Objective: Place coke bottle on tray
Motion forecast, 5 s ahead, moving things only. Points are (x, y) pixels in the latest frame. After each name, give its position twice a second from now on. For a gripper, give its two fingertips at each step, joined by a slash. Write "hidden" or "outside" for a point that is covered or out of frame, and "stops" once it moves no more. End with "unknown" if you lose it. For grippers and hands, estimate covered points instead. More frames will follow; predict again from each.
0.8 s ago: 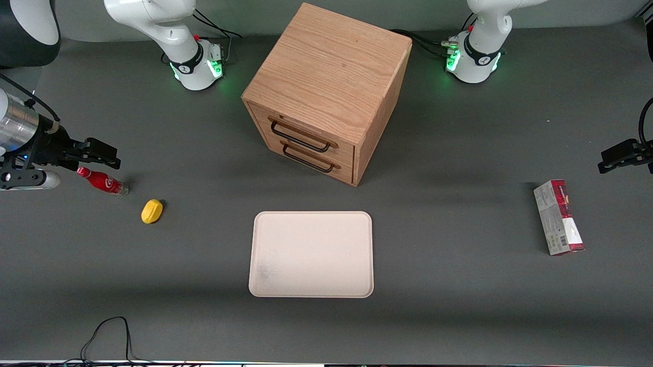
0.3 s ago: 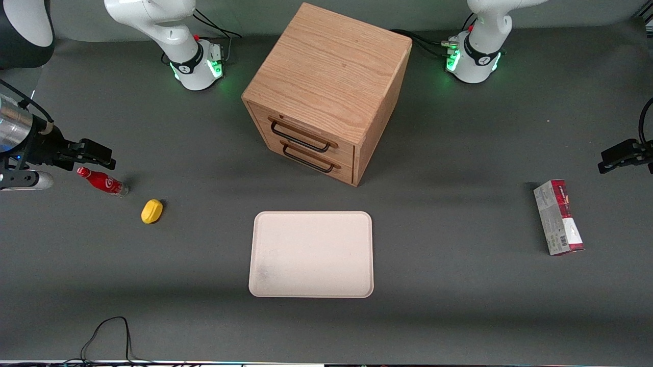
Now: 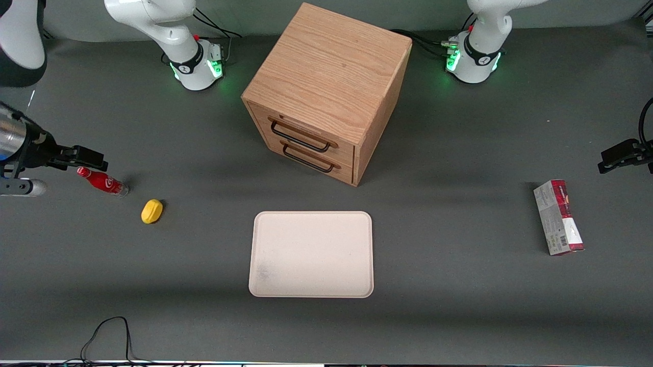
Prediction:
red coke bottle: (103, 181) (103, 181) (103, 181) (103, 181) (104, 182) (110, 185) (104, 192) (107, 195) (153, 205) (217, 235) (251, 260)
gripper: (68, 167)/(104, 168) (65, 176)/(95, 174) (65, 170)/(93, 167) (71, 171)/(99, 169) (80, 174)/(98, 172) (90, 177)/(99, 176) (81, 183)/(91, 182) (72, 187)/(83, 187) (124, 193)/(136, 193) (206, 233)/(218, 233) (238, 258)/(249, 258)

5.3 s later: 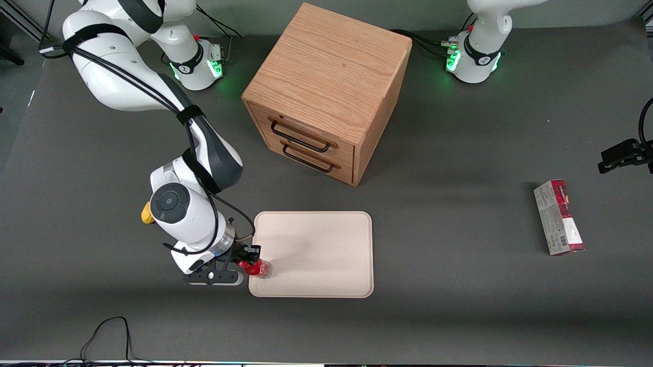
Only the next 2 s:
gripper: (242, 262)/(253, 263) (238, 265)/(262, 265) (217, 266)/(250, 265) (129, 231)/(166, 227) (69, 171)/(105, 169)

